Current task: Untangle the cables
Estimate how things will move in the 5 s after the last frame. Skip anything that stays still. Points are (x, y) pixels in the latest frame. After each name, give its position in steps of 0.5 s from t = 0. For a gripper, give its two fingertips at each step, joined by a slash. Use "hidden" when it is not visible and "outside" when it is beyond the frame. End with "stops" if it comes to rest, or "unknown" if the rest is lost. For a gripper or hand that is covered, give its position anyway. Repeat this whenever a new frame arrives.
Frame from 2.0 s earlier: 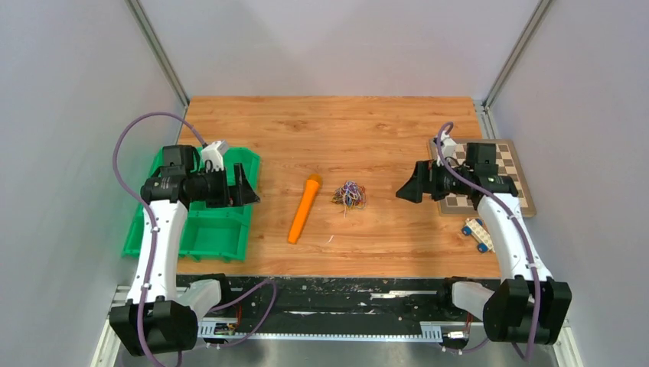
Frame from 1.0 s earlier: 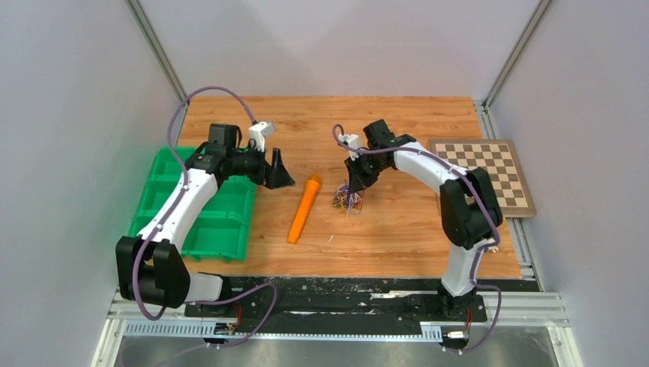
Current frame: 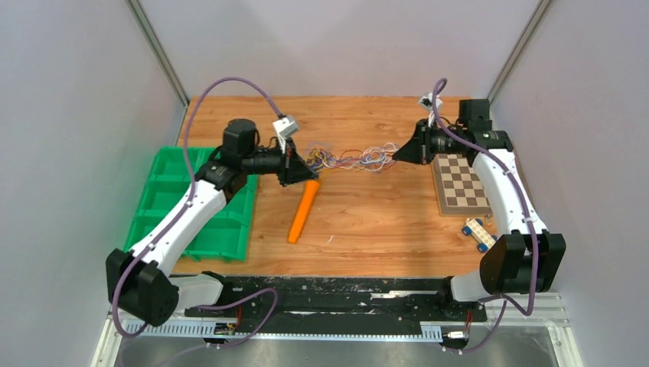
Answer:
black cable: (327, 159) (320, 140) (324, 136) (350, 139) (322, 137) (311, 138) (346, 147) (360, 143) (364, 141) (342, 138) (350, 130)
red cable: (365, 158) (379, 135) (377, 172) (356, 199) (332, 194) (314, 195) (334, 201) (341, 202) stops
yellow cable: (322, 160) (301, 146) (320, 135) (350, 143) (321, 140) (309, 139) (342, 148) (355, 143) (359, 142) (338, 140) (350, 134)
blue cable: (350, 160) (334, 145) (350, 155) (358, 172) (343, 157) (333, 150) (352, 168) (362, 173) (364, 174) (344, 167) (362, 170)
white cable: (374, 158) (391, 134) (375, 171) (358, 205) (338, 201) (322, 199) (335, 201) (340, 202) stops
robot's left gripper: (318, 175)/(318, 175) (284, 161)/(284, 161) (317, 150)/(317, 150) (348, 152)/(348, 152) (330, 156)/(330, 156) (302, 150)/(302, 150) (345, 152)/(345, 152) (321, 145)/(330, 161) (363, 142)/(363, 142) (332, 144)/(332, 144) (350, 139)/(350, 139)
robot's right gripper: (393, 156)/(394, 156) (420, 133)/(420, 133) (410, 135)/(427, 135) (357, 145)/(364, 129) (369, 133)/(369, 132) (403, 113)/(407, 111) (347, 139)/(350, 132) (361, 132)/(361, 131) (367, 131)/(368, 130) (437, 108)/(437, 108) (351, 150)/(357, 138)

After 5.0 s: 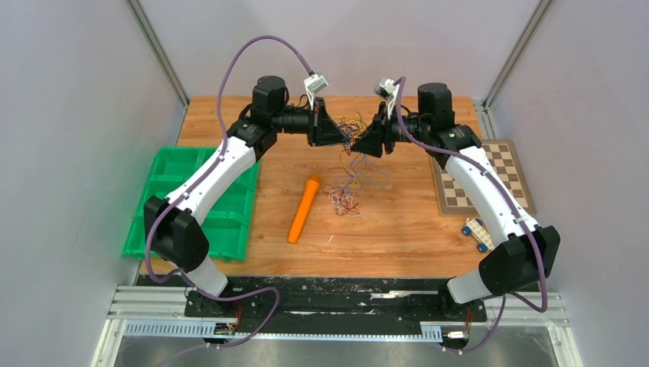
black cable: (351, 130) (354, 128) (375, 123) (409, 131) (401, 118) (362, 135) (358, 139) (373, 133) (373, 129) (359, 101) (340, 122)
red cable: (343, 200) (348, 196) (359, 204) (386, 180) (384, 177) (347, 230) (344, 218) (352, 198) (362, 188) (384, 170) (344, 176)
yellow cable: (351, 134) (352, 130) (374, 125) (408, 131) (400, 116) (360, 134) (353, 138) (363, 129) (334, 78) (297, 51) (312, 75)
blue cable: (363, 170) (362, 166) (378, 165) (412, 164) (401, 153) (366, 184) (373, 181) (395, 162) (404, 162) (410, 168) (396, 174)
white cable: (342, 200) (351, 199) (359, 207) (385, 181) (385, 180) (345, 235) (339, 224) (345, 211) (362, 199) (383, 175) (343, 180)
robot's left gripper: (350, 139)/(350, 140) (334, 141)/(341, 156) (353, 141)/(353, 141) (325, 92)/(325, 92) (318, 107)/(328, 132) (354, 152)/(357, 176) (359, 166)/(359, 166) (352, 143)/(352, 143) (342, 96)/(342, 96) (320, 9)/(320, 9) (330, 20)/(330, 20)
robot's right gripper: (352, 147)/(356, 139) (357, 139)/(357, 138) (388, 126)/(388, 125) (423, 133)/(424, 133) (408, 122)/(408, 121) (359, 153)/(358, 150) (357, 154)/(357, 153) (386, 142)/(386, 141) (412, 156)/(413, 156) (425, 168)/(426, 168) (402, 154)/(418, 145)

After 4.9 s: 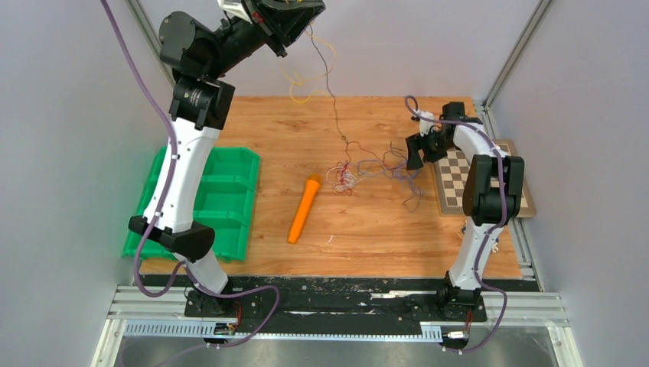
black cable: (339, 117) (345, 146) (347, 174) (347, 174) (344, 176) (343, 176) (343, 169) (346, 166) (350, 163) (343, 141) (327, 104)
red cable: (346, 173) (336, 184) (336, 189) (336, 189) (336, 190) (336, 191) (337, 190) (337, 190) (336, 190) (338, 186) (339, 176)
yellow cable: (307, 67) (333, 105) (334, 185) (334, 186) (334, 185) (334, 185) (337, 189) (341, 189) (343, 187) (335, 181) (329, 176)
blue cable: (399, 172) (383, 179) (383, 182) (383, 182) (383, 184) (383, 184) (383, 183) (383, 182) (383, 183) (380, 186) (371, 196)
white cable: (344, 179) (340, 180) (339, 184) (339, 185) (338, 186) (338, 188) (338, 188) (338, 188) (338, 188) (338, 189) (343, 195)
robot's left gripper: (324, 3)/(324, 3) (349, 87)/(350, 90) (278, 145)/(288, 151) (314, 189)/(321, 196) (317, 198)/(327, 200) (312, 179)/(323, 190) (325, 169)/(333, 187) (341, 160)/(342, 161) (346, 150)/(346, 150) (345, 124)/(345, 124) (312, 34)/(312, 34)
robot's right gripper: (408, 168)/(423, 161) (363, 124)/(372, 104) (372, 161)/(382, 150) (366, 173)/(374, 167) (342, 198)/(349, 195) (336, 194)/(336, 194) (330, 164)/(330, 164) (330, 155)/(330, 155) (356, 146)/(361, 135) (329, 177)/(337, 154) (333, 182)/(335, 177)

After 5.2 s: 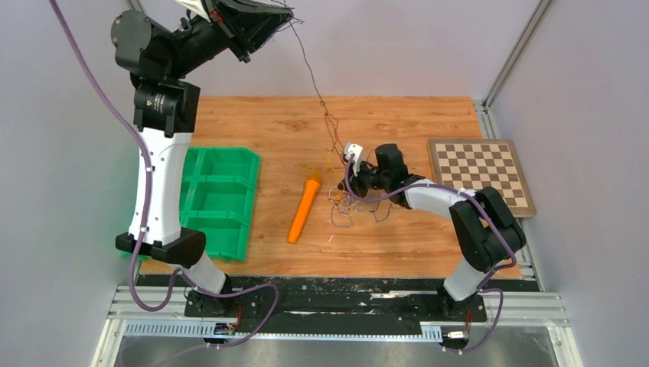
black cable: (315, 81) (247, 29) (218, 47) (179, 127) (174, 157) (180, 162) stops
red cable: (340, 170) (324, 133) (347, 197) (339, 197) (337, 197) (337, 196) (337, 196) (337, 196) (337, 196) (340, 195) (350, 191)
yellow cable: (328, 174) (327, 171) (347, 178) (352, 185) (354, 187) (357, 187) (357, 187) (359, 187) (359, 187) (361, 187) (369, 190)
blue cable: (364, 203) (373, 202) (380, 201) (382, 204) stops
white cable: (347, 200) (354, 199) (365, 197) (368, 201) (369, 203) (368, 203) (368, 203) (368, 203) (368, 203) (369, 202) (375, 200)
robot's left gripper: (290, 10)/(290, 10) outside outside (151, 80)/(151, 80) (155, 103)/(155, 103) (178, 135)/(178, 135) (187, 165)/(187, 165) (184, 152)/(184, 152) (193, 158)/(193, 158) (163, 134)/(192, 133) (291, 143)/(300, 165)
robot's right gripper: (338, 186)/(339, 186) (353, 186)/(353, 185) (367, 187)/(368, 186) (366, 195)/(366, 194) (365, 189)/(366, 189) (367, 191)/(368, 191) (368, 192)/(368, 191) (369, 193)/(369, 193) (370, 193)/(370, 193) (369, 191)/(370, 191) (370, 178)/(370, 177)

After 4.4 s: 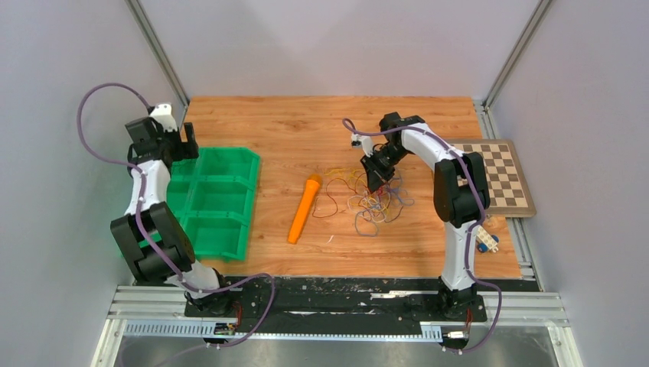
red cable: (337, 196) (347, 192) (358, 189) (354, 187) (344, 153) (330, 132) (333, 129) (326, 117) (302, 102) (243, 101) (164, 101)
yellow cable: (359, 187) (367, 190) (374, 193) (367, 188) (349, 177) (339, 170) (339, 170) (345, 177) (347, 184) stops
robot's left gripper: (170, 148)/(196, 146) (240, 125)/(258, 141) (344, 159)/(346, 180) (362, 172)/(362, 172) (345, 128)/(345, 128) (323, 90)/(323, 90) (328, 99)/(328, 99) (328, 84)/(328, 84) (281, 30)/(281, 30) outside outside
robot's right gripper: (370, 193)/(370, 192) (369, 180)/(369, 179) (366, 175)/(366, 175) (363, 177)/(364, 176) (365, 189)/(365, 188) (368, 188)/(379, 174) (344, 167)/(351, 141) (335, 149)/(336, 147) (351, 174)/(351, 174) (362, 191)/(363, 190) (359, 194)/(368, 185)

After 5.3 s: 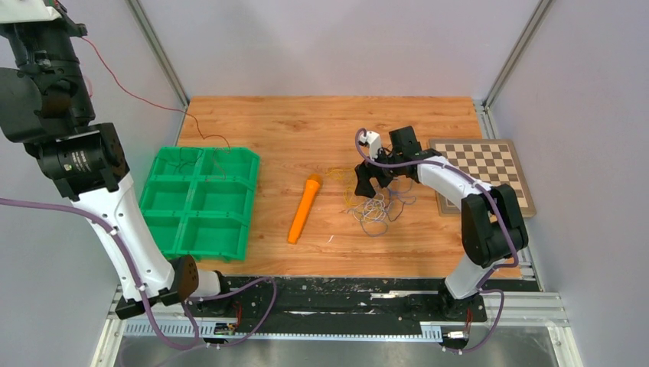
red cable: (157, 109) (156, 99) (158, 92) (190, 115) (205, 140) (213, 152) (219, 162) (222, 171) (222, 177) stops
robot's left gripper: outside outside outside (145, 25)/(145, 25) (174, 77)/(174, 77) (197, 94)/(197, 94) (215, 122)/(215, 122) (229, 159)/(229, 159) (217, 154)/(233, 157) (227, 192)/(236, 196) (233, 198)/(239, 202)
robot's right gripper: (356, 193)/(370, 176) (354, 193)/(369, 177) (354, 193)/(369, 178) (356, 193)/(371, 177) (357, 194)/(372, 179) (357, 196)/(372, 181) (358, 196)/(373, 181) (361, 199)/(376, 185) (361, 198)/(377, 183) (363, 202)/(378, 187) (364, 204)/(379, 189)

